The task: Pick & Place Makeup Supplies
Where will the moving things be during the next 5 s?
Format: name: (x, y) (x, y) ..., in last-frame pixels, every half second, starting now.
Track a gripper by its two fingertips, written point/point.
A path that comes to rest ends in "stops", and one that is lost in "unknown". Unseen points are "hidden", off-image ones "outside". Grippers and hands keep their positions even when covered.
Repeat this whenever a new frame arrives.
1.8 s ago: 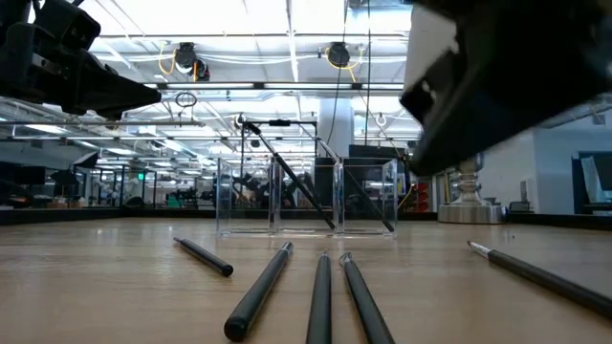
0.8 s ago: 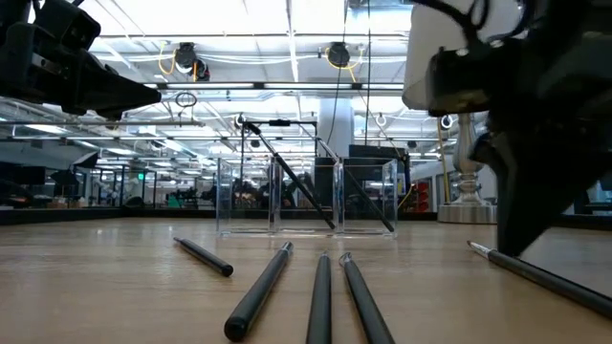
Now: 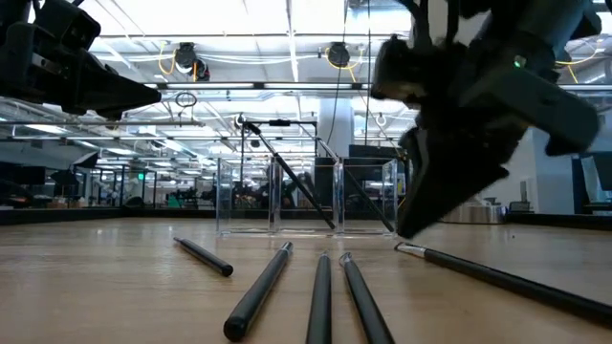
angled makeup brush with black handle: (512, 281) (512, 281) (502, 275) (492, 269) (466, 261) (435, 253) (429, 251) (429, 251) (445, 252) (484, 257) (506, 260)
robot's right gripper: (395, 222)/(395, 222) (477, 158)/(477, 158) outside outside (566, 252)/(566, 252) (476, 145)/(476, 145) (340, 143)/(343, 155) (373, 233)/(377, 240) (464, 291)/(461, 289) outside outside

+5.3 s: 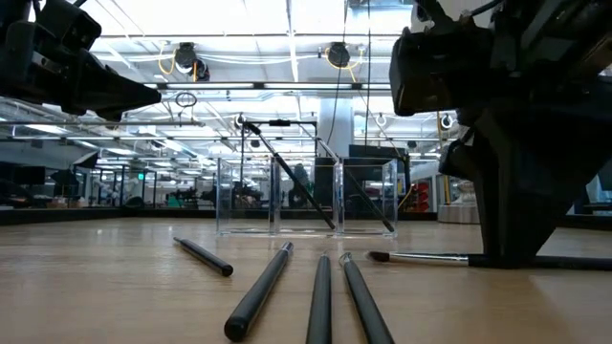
robot's right gripper: (562, 292)/(546, 291) (480, 118)/(464, 142) (480, 204)/(463, 208) (480, 233)/(468, 230) (529, 305)/(512, 291) outside (555, 331)/(554, 330) (519, 272)/(519, 272) (499, 234)/(499, 234) (373, 60)/(373, 60) outside

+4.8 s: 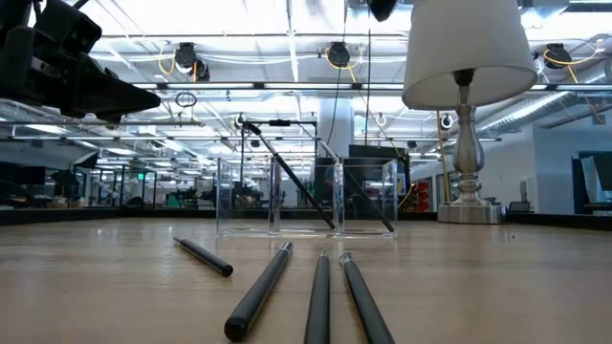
flat makeup brush with black handle: (365, 302) (365, 302) (365, 302) (365, 302) (365, 302) (365, 302) (366, 302) (367, 303) (433, 299) (556, 279) (589, 265)
slim black makeup brush: (321, 301) (321, 301) (321, 301) (321, 301) (321, 301) (321, 301) (318, 301) (296, 301) (291, 299) (300, 297) (293, 297)
robot's left gripper: (160, 102)/(157, 100) (161, 105)/(158, 103) (160, 109)/(158, 108) (161, 109)/(158, 108) (160, 110)/(157, 108) (155, 121)/(152, 119) stops
robot's right gripper: outside (275, 58)/(275, 58) (273, 38)/(273, 38) (285, 62)/(285, 62) (292, 92)/(292, 97) (330, 87)/(330, 99) (275, 169)/(275, 169) (301, 188)/(301, 188) (312, 236)/(312, 236) (410, 294)/(410, 294) (470, 68)/(470, 68)

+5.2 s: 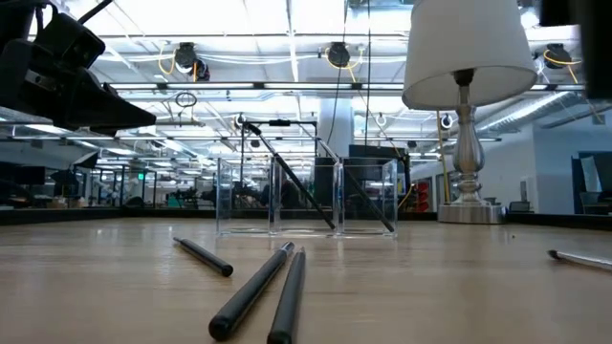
flat makeup brush with black handle: (595, 262) (595, 262) (572, 262) (565, 266) (566, 270) (563, 269) (560, 267) (555, 263) (547, 258) stops

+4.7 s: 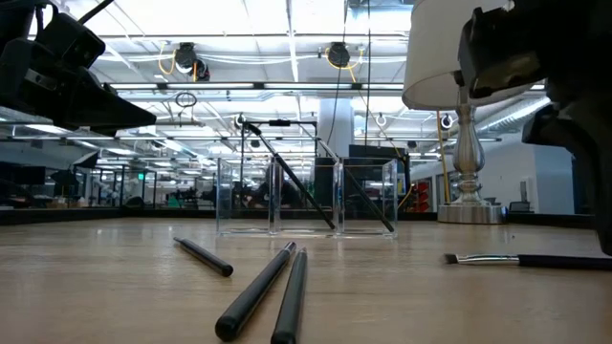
robot's right gripper: outside (576, 241)/(563, 243) (552, 279)/(537, 278) outside outside outside outside (551, 289)/(551, 289) (525, 238)/(525, 238) (460, 143)/(460, 144) (601, 116)/(601, 116)

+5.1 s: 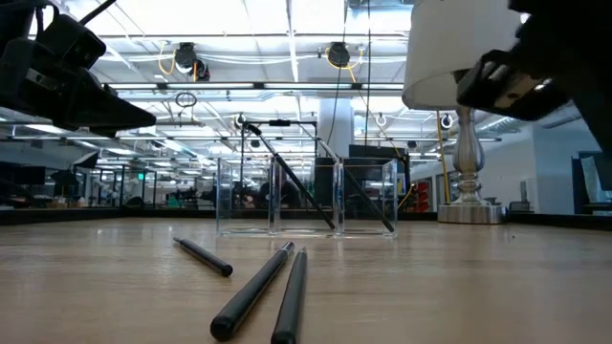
flat makeup brush with black handle: hidden hidden hidden hidden hidden (521, 213) (428, 162) (312, 98) (273, 95) (284, 131) (296, 168)
robot's right gripper: outside outside outside outside outside (472, 217)/(472, 217) outside outside (255, 76)/(255, 76) (270, 127)/(270, 127) (268, 57)/(277, 68)

